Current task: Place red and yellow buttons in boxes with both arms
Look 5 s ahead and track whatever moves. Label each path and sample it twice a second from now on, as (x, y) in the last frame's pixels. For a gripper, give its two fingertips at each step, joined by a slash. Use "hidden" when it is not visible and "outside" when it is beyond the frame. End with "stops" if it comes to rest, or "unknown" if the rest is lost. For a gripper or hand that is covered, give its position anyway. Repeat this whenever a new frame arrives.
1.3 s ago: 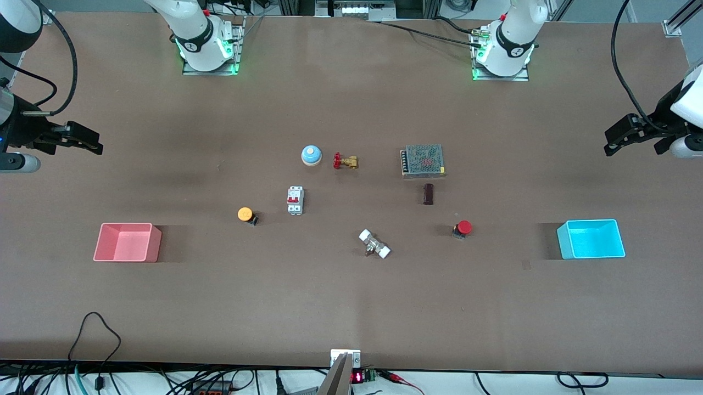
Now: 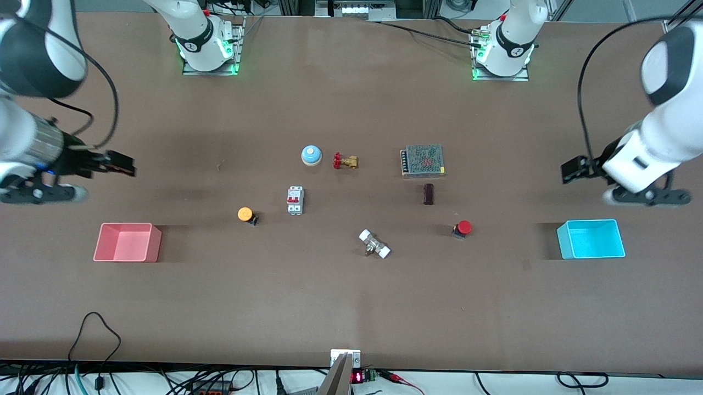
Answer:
yellow button: (247, 215) (247, 215) (247, 215) (247, 215) (247, 215) (247, 215) (247, 215) (235, 219) (170, 219) (117, 229) (117, 237)
red button: (461, 228) (461, 228) (461, 228) (461, 228) hidden hidden (509, 238) (547, 235) (589, 231) (597, 234) (592, 239)
robot's left gripper: (564, 181)/(605, 182) (516, 204)/(552, 204) (477, 228)/(508, 224) (453, 231)/(482, 225) (449, 228)/(471, 223) (455, 228)/(467, 225) (488, 236)/(500, 234) (535, 233)/(548, 232) (584, 226)/(597, 227) (590, 231)/(602, 232) (582, 235)/(594, 237)
robot's right gripper: (96, 176)/(135, 174) (182, 197)/(216, 198) (216, 206)/(246, 214) (225, 215)/(254, 222) (232, 214)/(261, 222) (233, 212)/(261, 221) (239, 214)/(256, 219) (238, 219)/(250, 223) (167, 220)/(182, 222) (110, 234)/(124, 232) (115, 241)/(129, 239)

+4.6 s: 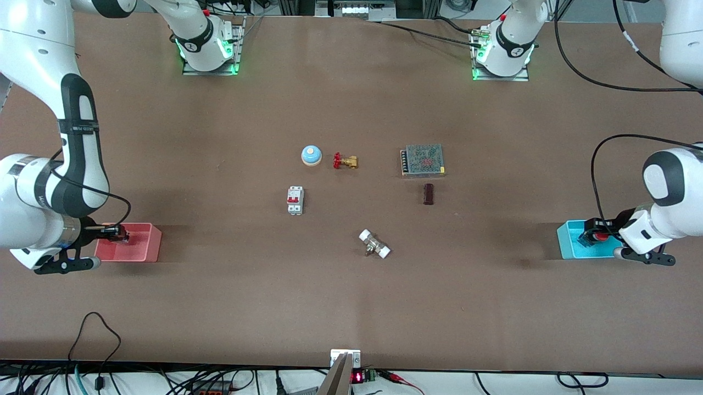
yellow button: (113, 230) (118, 237) (123, 242) stops
robot's left gripper: (589, 231)/(601, 233) (582, 236)/(594, 238) (582, 237)/(607, 242) (576, 248)/(609, 253) (554, 236)/(590, 239) (586, 201)/(629, 204) (607, 170)/(655, 172) (614, 156)/(664, 157) (610, 155)/(660, 157) (610, 152)/(660, 154) (614, 145)/(665, 147)
robot's right gripper: (109, 235)/(123, 234) (114, 242)/(129, 240) (119, 246)/(133, 244) (120, 247)/(134, 245) (114, 248)/(139, 245) (97, 243)/(130, 239) (79, 221)/(115, 217) (55, 181)/(95, 177) (41, 166)/(84, 164) (52, 146)/(94, 145) (47, 135)/(89, 135)

